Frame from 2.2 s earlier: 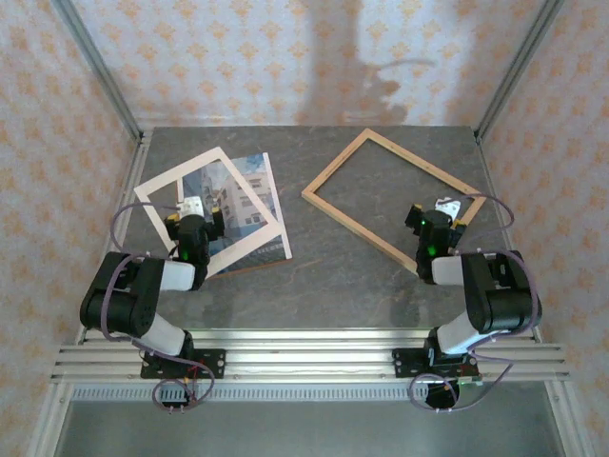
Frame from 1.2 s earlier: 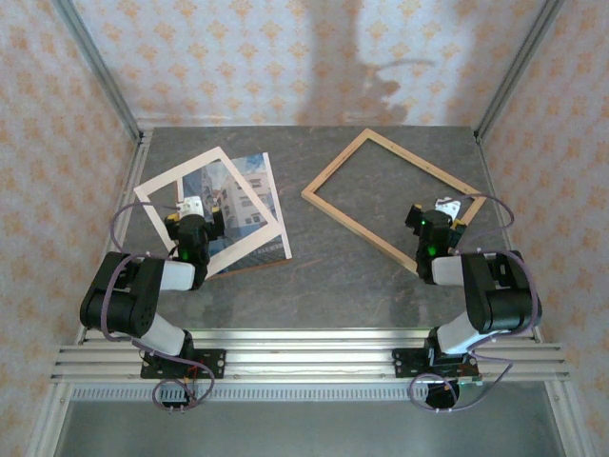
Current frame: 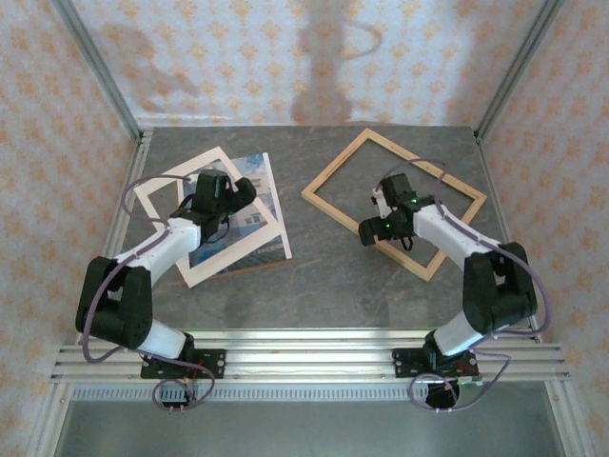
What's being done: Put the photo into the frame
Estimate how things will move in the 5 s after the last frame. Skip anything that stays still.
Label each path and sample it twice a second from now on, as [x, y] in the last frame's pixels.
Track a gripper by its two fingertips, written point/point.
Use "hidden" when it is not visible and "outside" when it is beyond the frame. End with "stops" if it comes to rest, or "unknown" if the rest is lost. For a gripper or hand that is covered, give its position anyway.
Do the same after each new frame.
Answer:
wooden picture frame: [395, 198] [395, 198] [399, 201] [399, 211] [385, 215] [380, 214] stops
robot's left gripper: [220, 205]/[246, 188] [229, 216]/[254, 199] [231, 215]/[256, 198] [230, 216]/[255, 198] [226, 217]/[252, 200] [215, 221]/[241, 203] [232, 229]/[257, 212] [231, 251]/[257, 234] [220, 227]/[245, 208] [222, 237]/[247, 219] [223, 237]/[248, 219]
robot's right gripper: [368, 236]/[397, 228] [366, 241]/[387, 231] [370, 242]/[377, 238] [354, 238]/[359, 238] [330, 220]/[335, 220] [315, 207]/[345, 213] [315, 192]/[348, 197] [299, 198]/[312, 202] [278, 206]/[292, 209] [276, 211]/[289, 214] [275, 212]/[288, 215]

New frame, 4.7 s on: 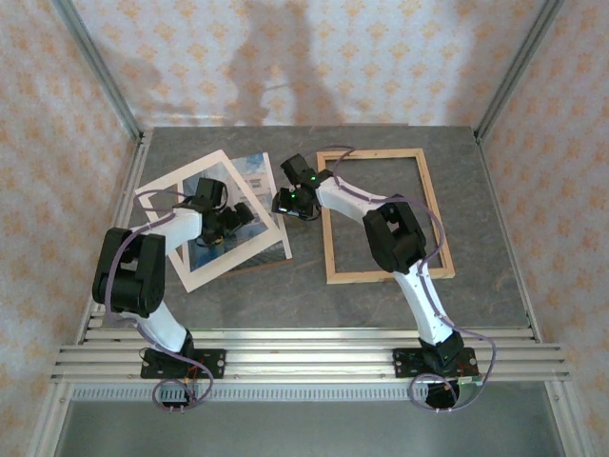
clear plastic sheet: [242, 214] [242, 214] [242, 214] [242, 214] [245, 214] [266, 212] [297, 224] [303, 217] [295, 214] [289, 212] [304, 209]
robot's left gripper: [223, 237]/[248, 219] [223, 237]/[248, 219] [223, 237]/[248, 220] [223, 237]/[248, 220] [223, 237]/[248, 220] [223, 221]/[249, 203] [245, 223]/[271, 208] [253, 229]/[279, 214] [250, 232]/[277, 218] [248, 237]/[276, 223] [248, 236]/[276, 223]
robot's right gripper: [276, 211]/[289, 214] [273, 213]/[285, 216] [273, 210]/[283, 212] [279, 213]/[282, 213] [284, 218]/[284, 218] [306, 211]/[306, 211] [348, 232]/[348, 232] [349, 228]/[373, 231] [327, 204]/[348, 208] [326, 212]/[334, 215] [339, 206]/[339, 206]

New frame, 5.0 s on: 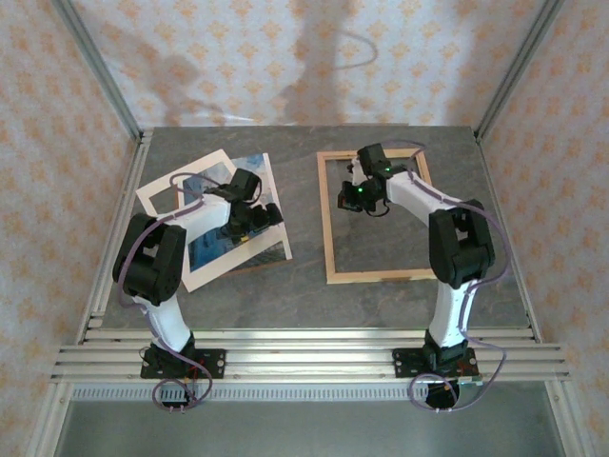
clear plastic sheet: [304, 209] [339, 209] [355, 209] [366, 209] [368, 208] [375, 209] stops
robot's left gripper: [248, 236]/[276, 222] [248, 223]/[276, 210] stops
robot's right gripper: [340, 206]/[340, 206] [377, 206]/[377, 206] [397, 204]/[397, 204] [404, 203]/[404, 203] [408, 200]/[408, 200] [414, 201]/[414, 201] [415, 197]/[415, 197] [417, 197]/[417, 197] [417, 195]/[417, 195] [412, 196]/[412, 196] [411, 196]/[411, 196]

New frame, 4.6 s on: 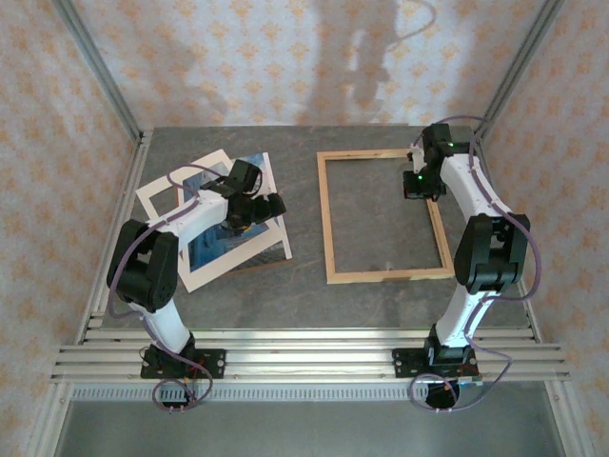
wooden picture frame: [380, 214] [380, 214] [380, 214] [380, 214] [379, 214] [377, 214] [370, 216] [362, 217] stops
clear plastic sheet: [377, 208] [377, 209] [377, 210] [378, 209] [385, 202] [387, 193] [357, 186] [327, 179] [317, 199] [337, 211] [344, 213]
robot's left gripper: [251, 226]/[279, 212] [251, 226]/[280, 212] [251, 226]/[280, 213] [263, 224]/[293, 213] [309, 223]/[335, 220] [310, 224]/[325, 223] [286, 220]/[305, 217] [226, 204]/[252, 190] [221, 229]/[248, 210] [233, 228]/[260, 210] [248, 223]/[275, 207]
robot's right gripper: [411, 196]/[411, 196] [411, 196]/[411, 196] [407, 198]/[419, 197] [415, 196]/[415, 196] [428, 183]/[428, 183] [440, 160]/[440, 160] [415, 148]/[415, 148] [347, 129]/[347, 129] [342, 178]/[342, 178] [371, 204]/[371, 204] [381, 211]/[381, 211]

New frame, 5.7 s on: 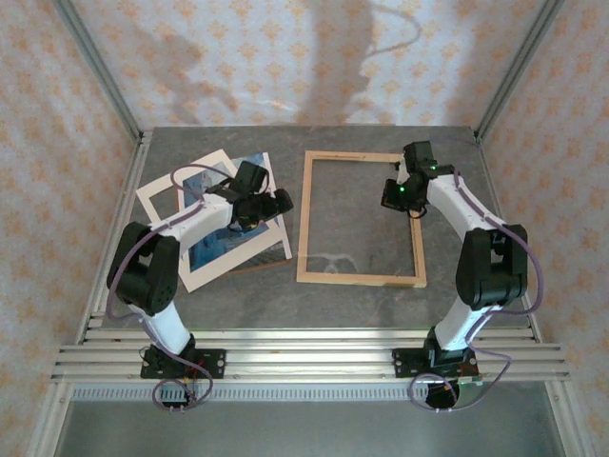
clear plastic sheet: [349, 210] [351, 210] [353, 210] [354, 210] [356, 210] [357, 210] [351, 194] [313, 181] [317, 189] [336, 205] [344, 209]
robot's left gripper: [259, 221]/[286, 206] [264, 213]/[291, 199] [262, 219]/[289, 205] [262, 218]/[289, 205] [262, 218]/[289, 205] [262, 218]/[289, 205] [257, 218]/[284, 204] [237, 223]/[261, 205] [234, 226]/[257, 208] [248, 224]/[273, 208] [255, 228]/[280, 212]
robot's right gripper: [387, 204]/[387, 204] [387, 202]/[387, 202] [390, 204]/[390, 204] [395, 205]/[395, 205] [397, 202]/[397, 202] [398, 200]/[398, 200] [378, 168]/[378, 168] [319, 134]/[319, 134] [346, 181]/[346, 181] [374, 198]/[374, 198] [380, 200]/[380, 200]

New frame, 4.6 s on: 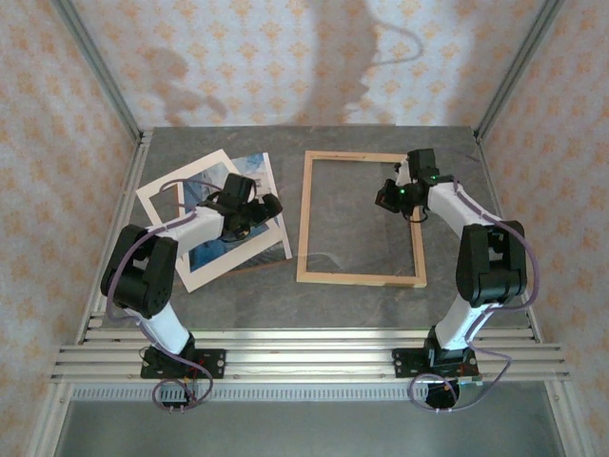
clear plastic sheet: [341, 209] [345, 209] [350, 210] [354, 210] stops
robot's right gripper: [377, 202]/[377, 202] [381, 200]/[381, 200] [389, 204]/[389, 204] [395, 203]/[395, 203] [396, 204]/[396, 204] [398, 204]/[398, 204] [399, 204]/[399, 204] [400, 206]/[400, 206] [402, 206]/[402, 206] [401, 206]/[401, 206] [396, 204]/[396, 204]

